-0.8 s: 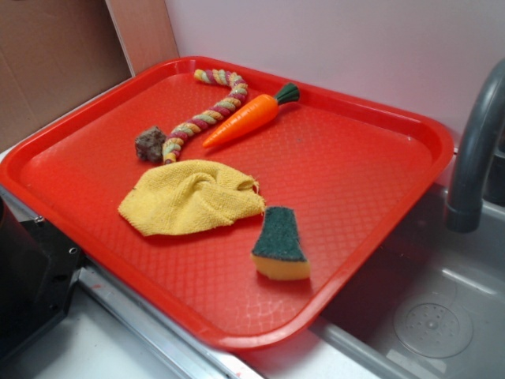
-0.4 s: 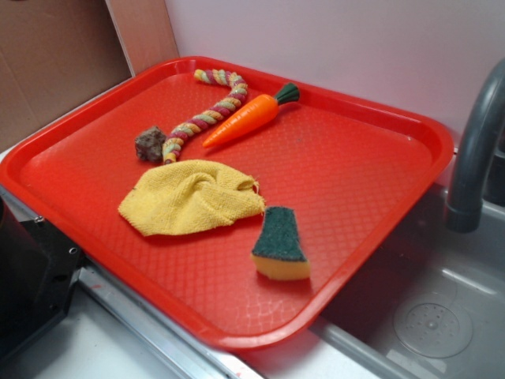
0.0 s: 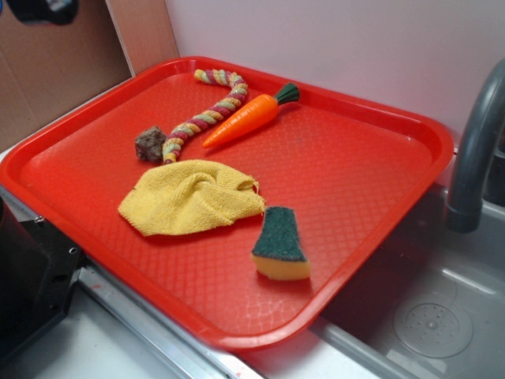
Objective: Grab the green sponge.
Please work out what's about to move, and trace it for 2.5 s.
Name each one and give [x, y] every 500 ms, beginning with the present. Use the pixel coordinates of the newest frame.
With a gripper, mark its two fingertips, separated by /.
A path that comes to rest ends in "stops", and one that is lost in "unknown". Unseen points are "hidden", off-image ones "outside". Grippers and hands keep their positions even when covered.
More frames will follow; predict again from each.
green and yellow sponge: [280, 246] [280, 246] [280, 246] [280, 246] [259, 204] [206, 99]
robot's right gripper: outside/[57, 40] [85, 108]/[162, 95] [195, 192]/[274, 181] [243, 262]/[318, 260] [269, 261]/[321, 260] [231, 168]/[273, 172]

